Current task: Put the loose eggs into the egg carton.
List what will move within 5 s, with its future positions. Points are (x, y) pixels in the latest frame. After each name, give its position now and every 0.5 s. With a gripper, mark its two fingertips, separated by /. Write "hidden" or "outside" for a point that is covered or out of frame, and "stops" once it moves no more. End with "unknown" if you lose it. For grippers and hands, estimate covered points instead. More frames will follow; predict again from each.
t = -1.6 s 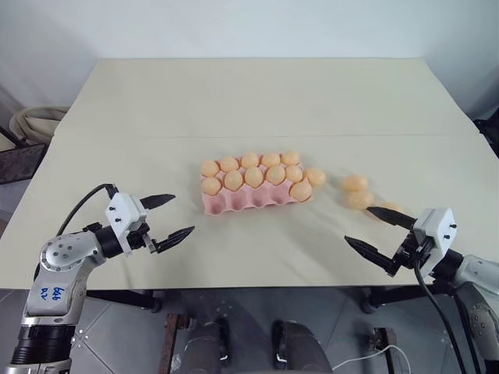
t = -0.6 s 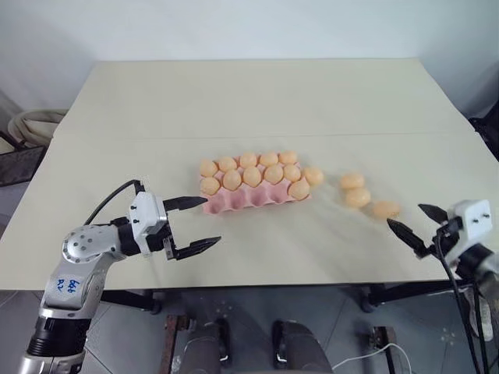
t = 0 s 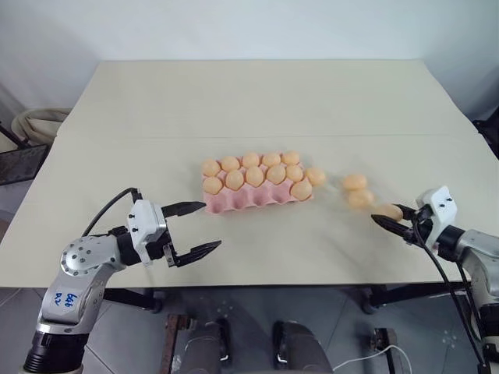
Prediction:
beige egg: (388, 213) (350, 204) (313, 195) (282, 188) (278, 187) (279, 188) (278, 187) (278, 187) (279, 187) (275, 187) (273, 187)
beige egg: (360, 199) (359, 198) (359, 197) (358, 196) (356, 195) (354, 193) (344, 185) (334, 183) (334, 182) (319, 181) (263, 191)
beige egg: (354, 182) (355, 182) (355, 182) (355, 181) (351, 179) (352, 177) (353, 167) (359, 161) (356, 162) (347, 167) (333, 171)
left gripper: (207, 204)/(221, 241) (203, 199)/(220, 235) (199, 195)/(219, 229) (199, 190)/(219, 224) (214, 188)/(228, 221) (209, 195)/(225, 228) (203, 197)/(221, 230) (202, 196)/(221, 228) (200, 196)/(219, 228) (191, 196)/(212, 227) (188, 197)/(210, 227)
right gripper: (390, 205)/(371, 215) (366, 196)/(347, 212) (341, 188)/(322, 208) (336, 186)/(314, 210) (405, 213)/(374, 229) (366, 190)/(343, 202) (352, 190)/(343, 196) (345, 181)/(329, 194) (335, 174)/(317, 188) (324, 170)/(304, 188) (266, 171)/(249, 196)

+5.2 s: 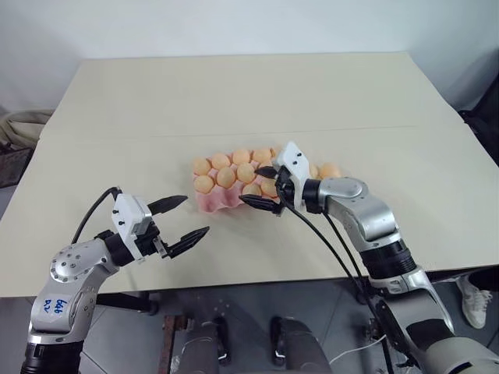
beige egg: (329, 172) (331, 174) (332, 175) (332, 175) (332, 174) (327, 163) (266, 169) (229, 189) (231, 195) stops
left gripper: (188, 197)/(210, 227) (198, 191)/(218, 221) (202, 188)/(220, 219) (199, 191)/(216, 225) (201, 199)/(216, 236) (190, 200)/(208, 235) (170, 204)/(192, 233) (166, 202)/(189, 230) (184, 195)/(205, 225) (191, 189)/(209, 221) (190, 188)/(208, 220)
right gripper: (254, 171)/(239, 197) (358, 189)/(332, 210) (410, 193)/(380, 213) (381, 175)/(356, 197) (343, 165)/(324, 182) (332, 158)/(316, 171) (273, 164)/(259, 180) (245, 169)/(233, 195) (332, 179)/(313, 205) (393, 193)/(367, 219) (360, 173)/(338, 197)

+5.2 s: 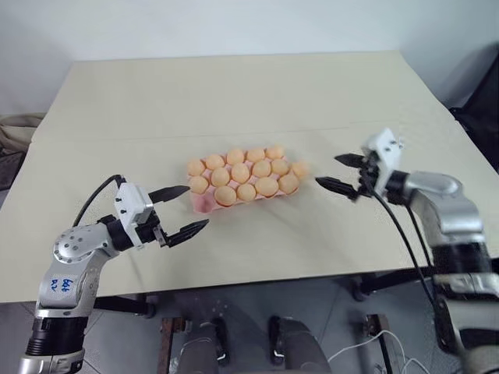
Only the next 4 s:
beige egg: (267, 186) (259, 186) (253, 185) hidden hidden hidden (254, 188) (252, 188) (256, 188)
beige egg: (246, 192) (239, 192) (233, 192) hidden hidden hidden (234, 193) (232, 194) (236, 193)
beige egg: (225, 196) (218, 196) (211, 196) hidden hidden (207, 198) (212, 197) (210, 197) (214, 196)
beige egg: (299, 170) (294, 170) (279, 174) (237, 181) (196, 187) (184, 203) (189, 204) (187, 204) (192, 203)
left gripper: (190, 188)/(209, 220) (189, 189)/(209, 221) (184, 191)/(205, 222) (164, 198)/(188, 226) (144, 204)/(170, 230) (143, 203)/(172, 228) (147, 201)/(170, 222) (159, 204)/(161, 206) (156, 202)/(166, 212)
right gripper: (334, 157)/(315, 178) (311, 160)/(296, 182) (284, 166)/(275, 185) (242, 173)/(233, 192) (200, 179)/(190, 199) (186, 184)/(176, 213) (248, 171)/(241, 195) (302, 180)/(302, 182) (319, 192)/(315, 198)

